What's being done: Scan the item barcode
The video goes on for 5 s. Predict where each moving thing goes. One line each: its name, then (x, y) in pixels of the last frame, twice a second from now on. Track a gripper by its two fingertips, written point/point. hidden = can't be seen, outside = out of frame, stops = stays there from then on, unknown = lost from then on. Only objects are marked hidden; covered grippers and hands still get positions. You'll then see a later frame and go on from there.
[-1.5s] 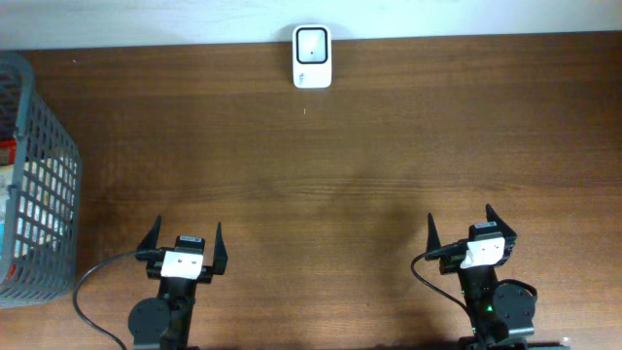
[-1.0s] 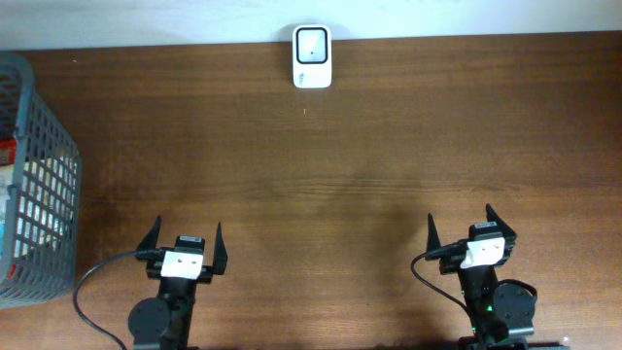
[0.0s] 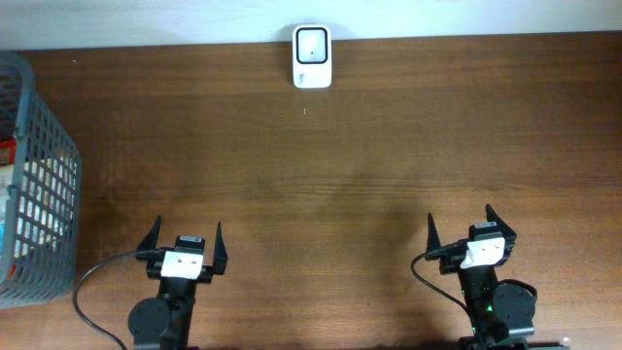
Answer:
pale yellow and white snack bag: (19, 206) (19, 206) (19, 206) (19, 206) (19, 206) (19, 206) (19, 206) (19, 206) (19, 206) (18, 204) (10, 193)
robot's left gripper: (162, 216)/(217, 224) (162, 216)/(217, 224) (164, 214)/(219, 223) (154, 159)/(215, 177) (159, 101)/(217, 117) outside outside outside outside/(11, 193) outside/(21, 203) (6, 205)/(6, 205)

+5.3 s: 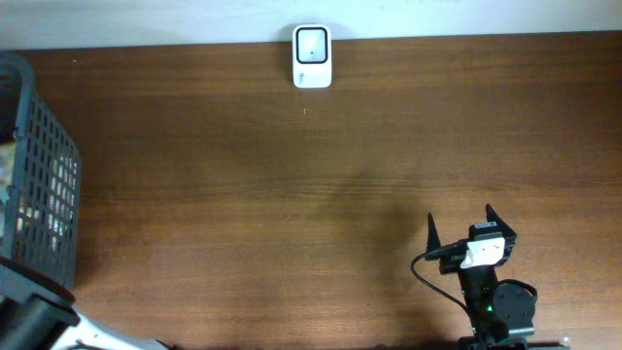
pale yellow and white snack bag: (5, 187) (43, 96) (200, 146) (238, 172) (248, 182) stops
robot's left gripper: outside outside (214, 150)/(214, 150) (241, 179)/(241, 179) (219, 186)/(260, 180) (228, 157)/(244, 157) (198, 132)/(198, 132) (172, 124)/(196, 128) (160, 122)/(209, 130) (159, 113)/(208, 122) outside/(21, 74)
robot's right gripper: (431, 214)/(483, 206) (431, 214)/(483, 206) (431, 214)/(483, 206) (431, 214)/(483, 206) (431, 214)/(483, 206) (431, 214)/(483, 206) (431, 214)/(483, 206) (431, 214)/(483, 206) (405, 226)/(450, 204) (394, 212)/(435, 192) (392, 213)/(430, 200)

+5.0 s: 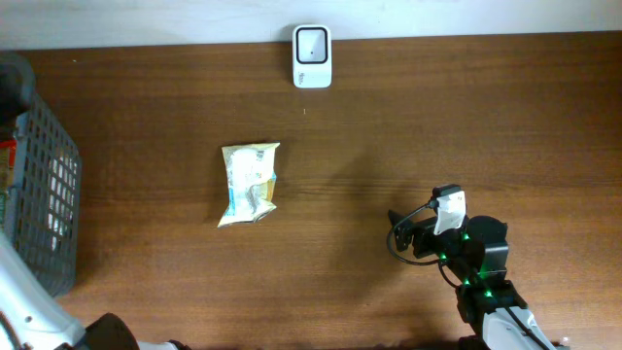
white tube with tan cap: (58, 197) (58, 197) (58, 197) (58, 197) (52, 193) (35, 184) (18, 174) (67, 177) (159, 188) (216, 191) (217, 190)
robot's left gripper: outside/(21, 74) outside outside outside (15, 175)/(43, 162) (45, 175)/(56, 171) (37, 174)/(39, 173) outside (164, 112)/(165, 112) (197, 174)/(222, 169) (70, 43)/(138, 35)
robot's right gripper: (392, 213)/(430, 200) (401, 213)/(447, 183) (397, 228)/(438, 206) (394, 238)/(433, 218) (393, 243)/(432, 224) stops

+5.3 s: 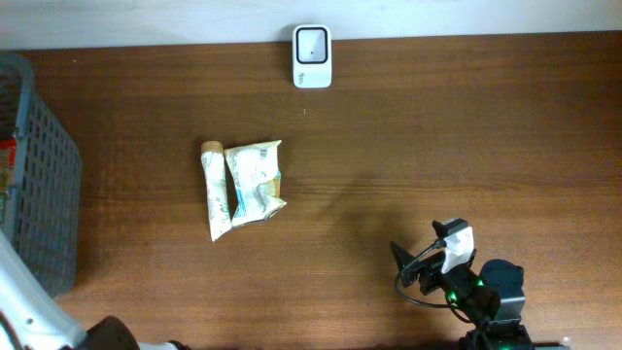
orange spaghetti packet: (6, 209) (6, 209) (6, 209) (5, 208) (3, 207) hidden (110, 147) (183, 193) stops
robot's left gripper: outside outside outside/(14, 180) outside outside outside (112, 141)/(114, 140) (146, 160)/(187, 149) outside/(35, 43) outside outside

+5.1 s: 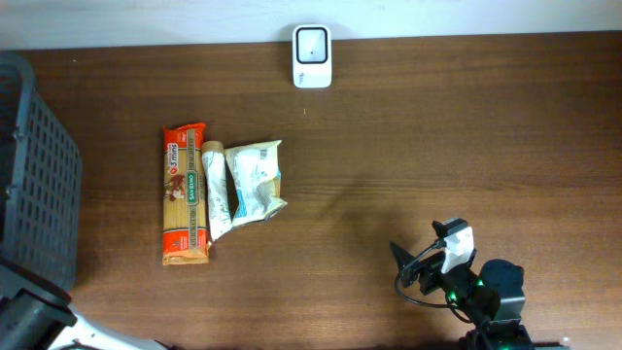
small teal tissue pack: hidden hidden hidden (256, 149) (314, 186) (320, 186) (321, 186) (321, 186) (321, 186) (317, 183) (314, 182)
robot's left gripper: outside outside outside (277, 154)/(277, 154) (312, 183)/(324, 186) (317, 173)/(352, 184) (113, 94)/(167, 91) (89, 96)/(144, 95) stops
robot's right gripper: (393, 244)/(431, 224) (393, 244)/(431, 224) (393, 244)/(431, 224) (393, 244)/(431, 224) (393, 244)/(431, 224) (393, 244)/(431, 224) (393, 244)/(431, 224) (393, 241)/(431, 222) (348, 197)/(384, 192) (314, 187)/(333, 192) (300, 165)/(320, 162)

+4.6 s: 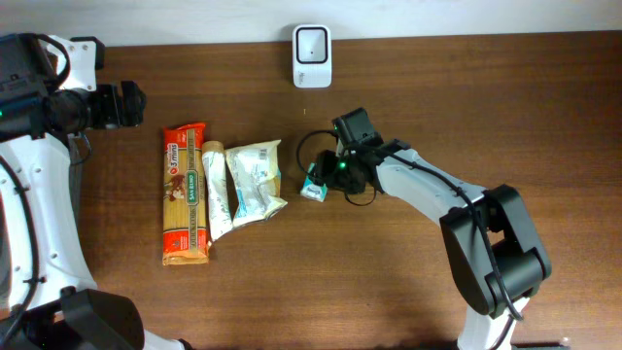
small teal tissue pack: (316, 183) (314, 181) (312, 180) (310, 179) (309, 137) (311, 96) (326, 96) (343, 130) hidden (310, 41) (309, 52)
robot's right gripper: (311, 178)/(329, 183) (291, 165)/(311, 159) (316, 169)/(334, 167) (316, 191)/(316, 191) (314, 150)/(314, 150) (322, 115)/(322, 115) (320, 105)/(320, 105) (356, 67)/(356, 67) (322, 27)/(322, 27) (322, 47)/(323, 46) (322, 55)/(322, 55)

